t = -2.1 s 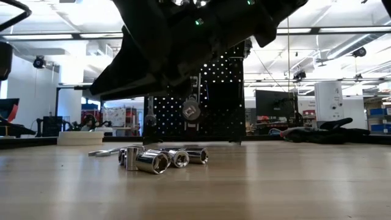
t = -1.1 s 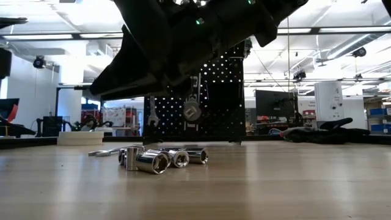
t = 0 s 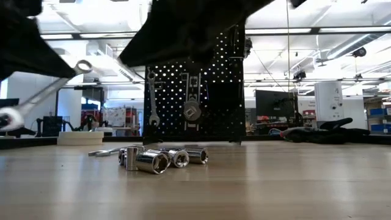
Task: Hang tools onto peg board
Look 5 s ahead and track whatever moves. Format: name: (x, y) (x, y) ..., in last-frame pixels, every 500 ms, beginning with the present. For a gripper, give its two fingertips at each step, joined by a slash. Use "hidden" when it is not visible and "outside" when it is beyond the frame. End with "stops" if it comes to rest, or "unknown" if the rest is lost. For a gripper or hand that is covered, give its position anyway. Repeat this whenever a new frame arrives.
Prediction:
silver combination wrench: (42, 96) (114, 75) (137, 81) (146, 89) (150, 94) (152, 98) stops
silver combination wrench: (115, 151) (115, 151) (115, 151) (115, 151) (115, 151) (115, 151) (115, 151) (115, 151) (110, 149) (97, 139) (98, 113)
robot's left gripper: (75, 74)/(75, 74) (128, 62)/(128, 62) (144, 66)/(144, 66) (149, 76)/(149, 76) (152, 84)/(152, 83) (141, 112)/(146, 103) (114, 142)/(121, 134) (125, 156)/(135, 151) (123, 164)/(124, 164) (126, 147)/(126, 147) (131, 100)/(131, 100)
robot's right gripper: (127, 58)/(130, 60) (186, 26)/(187, 28) (213, 66)/(213, 67) (210, 63)/(210, 64) (209, 61)/(210, 62) (209, 61)/(210, 63) (210, 61)/(211, 63) (214, 57)/(214, 58) (215, 55)/(216, 56) (217, 53)/(217, 54) (217, 52)/(218, 53)

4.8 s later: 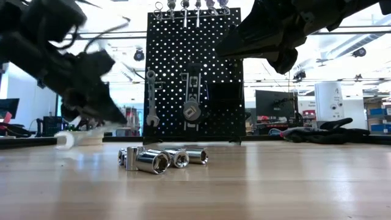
silver combination wrench: (89, 134) (110, 91) (125, 86) (136, 81) (138, 89) (146, 94) (155, 98) (152, 98) stops
robot's left gripper: (124, 123)/(124, 123) (125, 76)/(125, 76) (143, 71)/(143, 71) (145, 68)/(145, 68) (145, 77)/(145, 77) (145, 86)/(148, 79) (130, 91)/(129, 84) (99, 108)/(91, 101) (57, 121)/(46, 120) outside outside
robot's right gripper: (217, 52)/(218, 54) (217, 52)/(218, 53) (216, 46)/(216, 47) (216, 46)/(217, 48) (216, 46)/(217, 48) (216, 47)/(217, 49) (224, 63)/(225, 65) (225, 63)/(225, 65) (225, 63)/(225, 65) (227, 58)/(227, 59) (219, 72)/(219, 73)

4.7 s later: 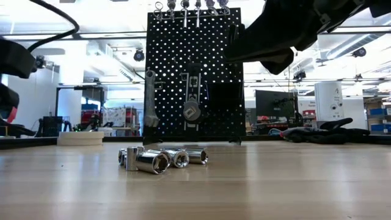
silver combination wrench: hidden hidden hidden hidden (9, 156) (16, 154) (35, 142) (100, 104) (129, 82) (153, 84) (151, 83)
robot's left gripper: outside outside outside (23, 138)/(19, 137) (8, 149)/(2, 148) (25, 162)/(23, 163) (78, 133)/(78, 133) (129, 77)/(129, 77) (149, 52)/(149, 52) (156, 41)/(156, 41) (155, 43)/(155, 43)
robot's right gripper: (225, 58)/(225, 59) (218, 77)/(218, 78) (216, 77)/(216, 78) (215, 77)/(215, 78) (215, 77)/(215, 78) (215, 77)/(215, 78) (204, 64)/(205, 65) (156, 64)/(159, 68) (112, 60)/(132, 73) (126, 85)/(135, 89) (156, 75)/(157, 75)

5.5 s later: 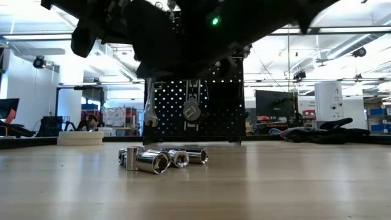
silver combination wrench: (151, 82) (157, 81) (150, 76) (139, 71) (146, 77) (139, 71) (151, 58) (182, 43) (213, 29) (209, 31) (207, 43)
robot's left gripper: (155, 42)/(155, 42) (152, 42)/(152, 42) (123, 42)/(123, 42) (93, 39)/(93, 39) (92, 45)/(92, 45) (95, 44)/(95, 44) (85, 67)/(85, 67) (103, 88)/(103, 88) (136, 38)/(135, 37) (174, 58)/(173, 50) (197, 33)/(196, 25)
robot's right gripper: (140, 75)/(159, 78) (145, 89)/(145, 89) (126, 100)/(126, 100) (125, 83)/(125, 83) (136, 86)/(136, 86) (125, 83)/(125, 83) (107, 71)/(107, 71) (144, 42)/(144, 42) (192, 26)/(192, 26) (179, 38)/(179, 38) (181, 56)/(181, 56)

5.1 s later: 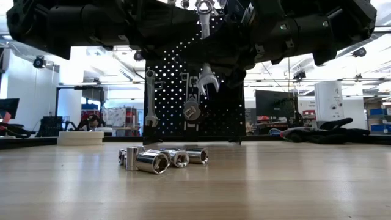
silver combination wrench: (206, 45) (203, 43) (190, 46) (169, 53) (163, 63) (153, 66) (147, 70) (147, 76) (147, 81) (149, 84) (150, 91)
robot's left gripper: (199, 29)/(198, 20) (211, 29)/(211, 25) (192, 35)/(192, 34) (162, 58)/(162, 58) (164, 59)/(164, 59) (151, 61)/(151, 61) (149, 74)/(149, 74) (150, 77)/(151, 77) (150, 82)/(150, 82) (150, 88)/(150, 88) (154, 90)/(154, 90)
robot's right gripper: (180, 56)/(180, 56) (178, 52)/(178, 52) (178, 49)/(178, 51) (179, 57)/(180, 61) (175, 65)/(175, 65) (166, 64)/(166, 64) (150, 84)/(150, 84) (152, 84)/(152, 84) (152, 86)/(152, 86) (153, 88)/(153, 88) (151, 86)/(154, 87)

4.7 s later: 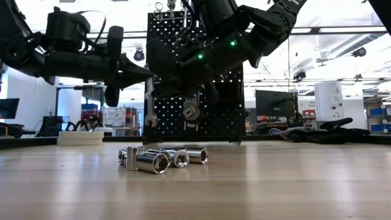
silver combination wrench: (150, 86) (150, 94) (150, 100) (149, 99) (147, 99) (148, 100) (151, 100) (147, 100) (150, 100) stops
large chrome socket: (152, 163) (152, 163) (152, 163) (152, 163) (152, 163) (149, 163) (133, 166) (118, 170) (114, 171) (120, 169) (130, 167)
chrome socket: (195, 156) (195, 156) (195, 156) (195, 156) (195, 156) (189, 156) (174, 155) (175, 155) (174, 155) stops
chrome socket: (176, 158) (176, 158) (176, 158) (176, 158) (176, 158) (173, 158) (163, 158) (164, 158) stops
chrome socket: (158, 159) (158, 159) (158, 159) (158, 159) (158, 159) (156, 159) (148, 159) stops
robot's left gripper: (153, 86)/(153, 86) (151, 99)/(152, 97) (141, 115)/(145, 107) (117, 110)/(119, 101) (106, 116)/(103, 110) (118, 154)/(115, 152) (118, 158)/(115, 157) (118, 159)/(115, 157) (118, 159)/(116, 157) (123, 157)/(120, 156) (131, 149)/(128, 148)
robot's right gripper: (153, 87)/(153, 87) (144, 68)/(150, 73) (149, 41)/(159, 50) (200, 68)/(204, 77) (226, 121)/(225, 128) (201, 157)/(203, 156) (188, 162)/(192, 160) (189, 160)/(192, 159) (184, 153)/(187, 152) (170, 140)/(183, 144) (182, 158)/(193, 157)

